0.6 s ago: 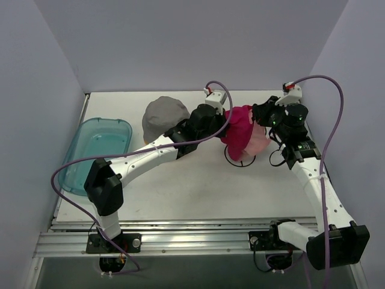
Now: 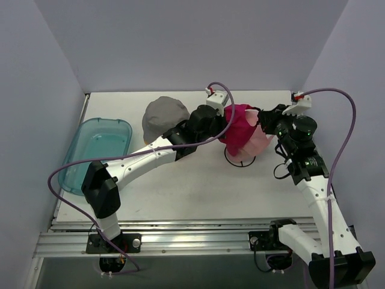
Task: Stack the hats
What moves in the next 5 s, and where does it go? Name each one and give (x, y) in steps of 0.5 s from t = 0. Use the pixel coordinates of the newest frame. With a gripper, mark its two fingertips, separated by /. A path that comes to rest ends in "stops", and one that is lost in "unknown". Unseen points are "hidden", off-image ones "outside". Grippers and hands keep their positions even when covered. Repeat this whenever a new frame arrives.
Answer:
magenta baseball cap: (239, 128) (243, 131) (246, 132) (246, 133) (246, 135) (247, 135) (248, 134) (248, 133) (248, 134) (250, 132) (253, 130)
robot's left gripper: (227, 124)/(227, 124) (232, 126)/(232, 126) (236, 131)/(236, 131) (235, 127)/(235, 127) (234, 128)/(239, 130) (230, 130)/(238, 133) (229, 148)/(240, 155) (234, 151)/(246, 159) (231, 154)/(243, 162) (233, 151)/(245, 157) (238, 153)/(239, 153)
robot's right gripper: (261, 112)/(261, 112) (270, 119)/(270, 119) (275, 124)/(275, 124) (272, 121)/(272, 121) (277, 128)/(277, 128) (276, 134)/(276, 134) stops

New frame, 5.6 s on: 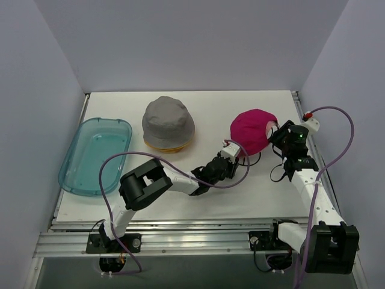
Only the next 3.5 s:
robot's left gripper: (233, 160)/(239, 163) (224, 152)/(233, 157) (204, 139)/(217, 144) (182, 150)/(197, 156) (163, 150)/(182, 157) (154, 150)/(176, 157) (148, 141)/(170, 150) (153, 165)/(172, 176)
robot's right gripper: (276, 133)/(281, 137) (276, 132)/(282, 137) (272, 127)/(277, 130) (270, 117)/(275, 121) (272, 112)/(279, 117) (273, 112)/(282, 118) (266, 110)/(279, 116) (243, 140)/(261, 142)

